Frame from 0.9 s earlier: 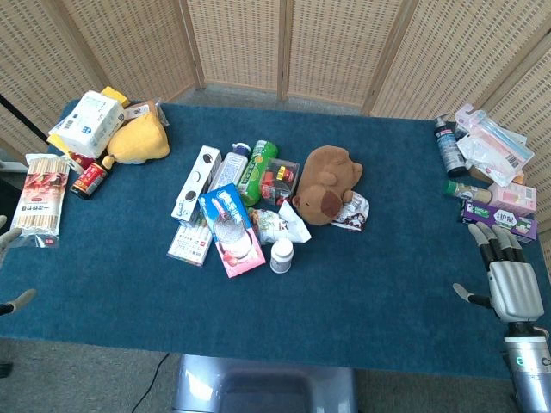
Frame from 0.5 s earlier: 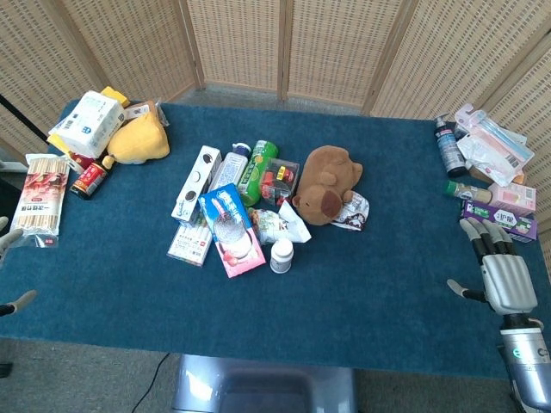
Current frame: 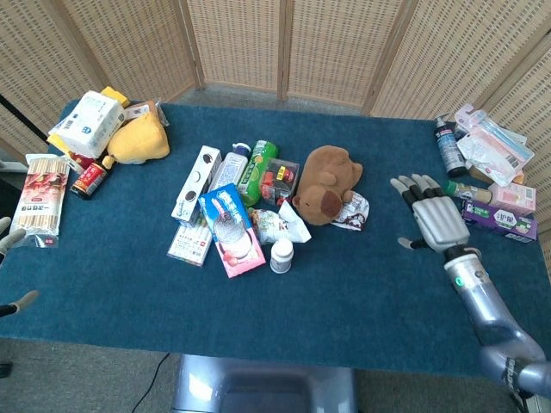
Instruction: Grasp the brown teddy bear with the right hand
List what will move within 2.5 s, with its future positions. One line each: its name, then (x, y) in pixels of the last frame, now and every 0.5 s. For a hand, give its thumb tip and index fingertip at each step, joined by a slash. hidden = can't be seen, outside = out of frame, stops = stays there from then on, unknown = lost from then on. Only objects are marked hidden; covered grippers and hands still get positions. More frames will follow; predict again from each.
brown teddy bear: (326, 184) (326, 184) (327, 186) (325, 189) (335, 196) (345, 198)
white and brown snack packet: (350, 211) (350, 211) (350, 212) (350, 212) (354, 220) (359, 231)
right robot hand: (399, 240)/(392, 180) (354, 213)/(327, 156) (331, 213)/(303, 167) (325, 218)/(297, 188) (332, 226)/(307, 198) (341, 226)/(314, 194)

